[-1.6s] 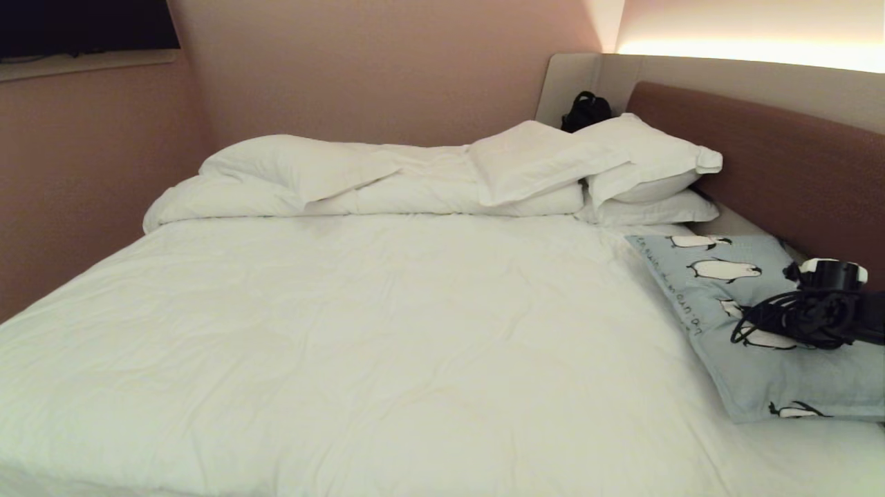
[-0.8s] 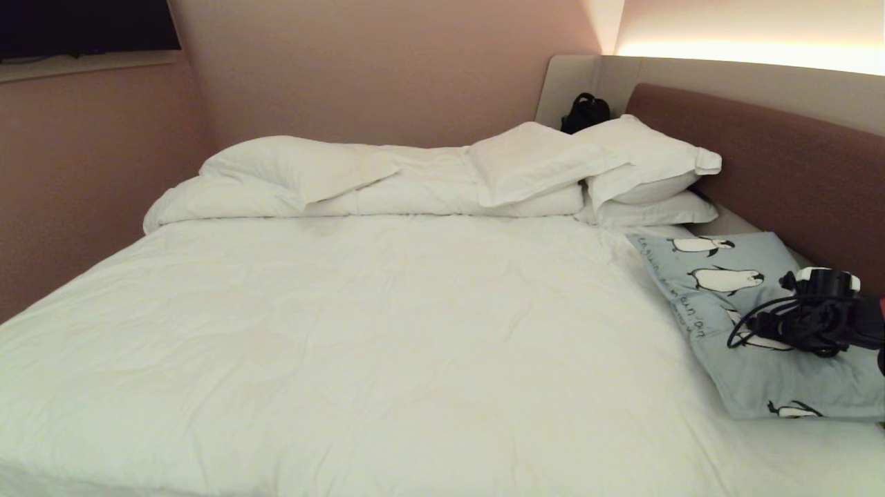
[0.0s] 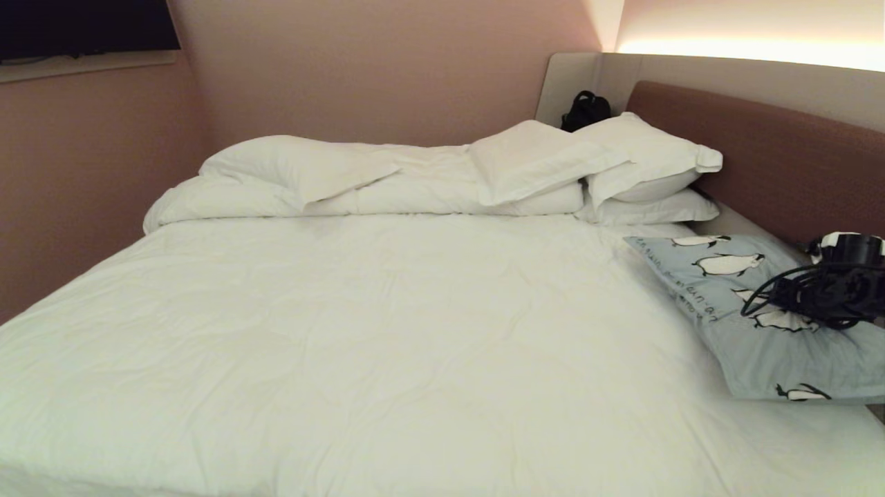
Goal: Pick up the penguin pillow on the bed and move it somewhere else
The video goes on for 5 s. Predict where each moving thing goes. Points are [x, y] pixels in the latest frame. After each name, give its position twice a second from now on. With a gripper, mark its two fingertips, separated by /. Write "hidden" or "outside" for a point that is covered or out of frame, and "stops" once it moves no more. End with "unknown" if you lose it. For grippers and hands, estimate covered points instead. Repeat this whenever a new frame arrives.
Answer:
blue penguin pillow: [773, 318] [780, 286] [785, 258] [786, 233] [791, 210] [800, 207] [809, 203] [817, 204] [823, 208] [831, 203] [834, 205]
robot's right gripper: [771, 292]/[773, 292] [784, 247]/[785, 247] [797, 208]/[798, 208] [813, 169]/[814, 170] [832, 145]/[833, 145] [838, 139]/[839, 140] [852, 140]/[853, 141] [867, 149]/[868, 149] [877, 143]/[878, 144] outside outside

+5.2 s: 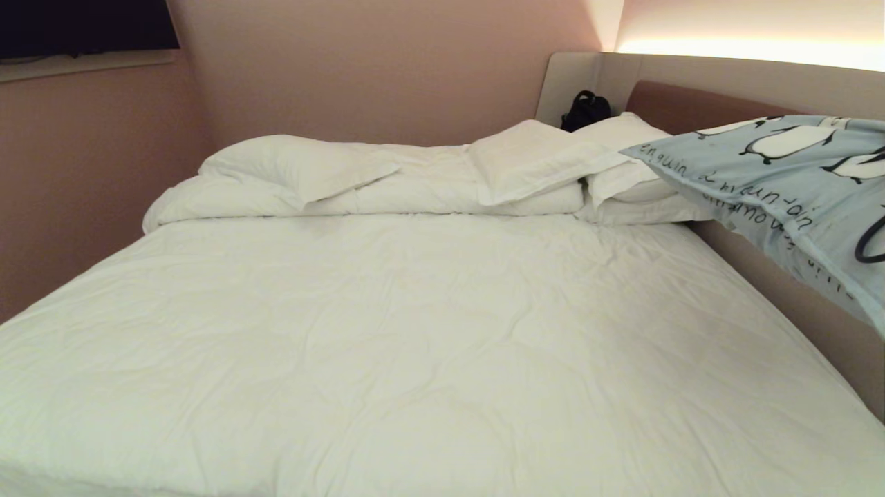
blue penguin pillow: [834, 210] [833, 211] [833, 212] [832, 214] [830, 218] [827, 222] [826, 224] [826, 226] [826, 228] stops

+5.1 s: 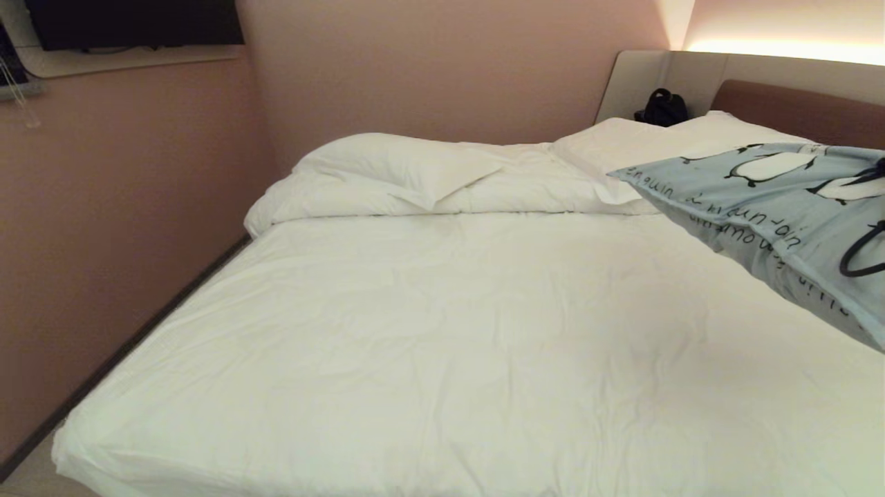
blue penguin pillow: [823, 233] [807, 238] [797, 242] [779, 248] [750, 247] [720, 246] [676, 250] [625, 254] [581, 263] [552, 281] [536, 305]
robot's right gripper: outside [875, 164]/[876, 164] [858, 169]/[859, 169] [830, 172]/[832, 173] [790, 179]/[791, 179] [736, 175]/[737, 176] [677, 186]/[678, 187] [620, 203]/[621, 203] [584, 200]/[585, 200] [543, 225]/[543, 225] [513, 259]/[514, 259]

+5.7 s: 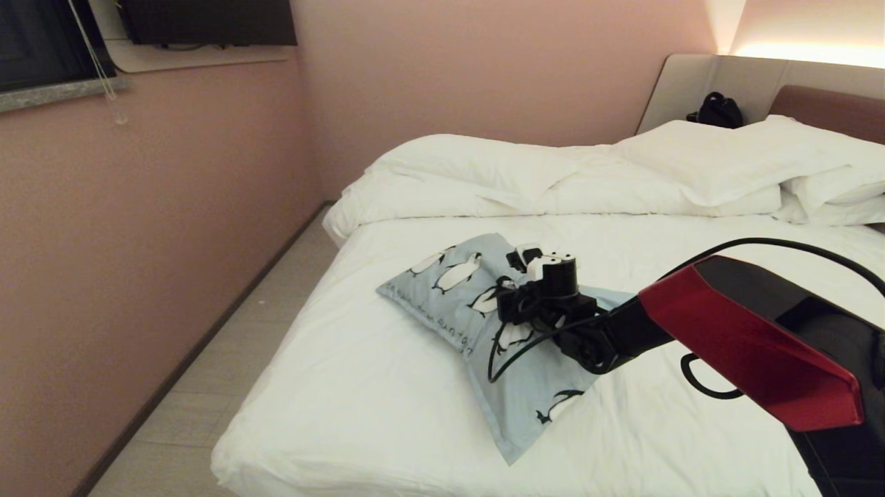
robot's right gripper: [503, 285]/[504, 285] [494, 269]/[524, 263] [533, 200]/[582, 196] [607, 145]/[666, 146] [681, 120]/[692, 121] [742, 94]/[743, 95] outside outside stops

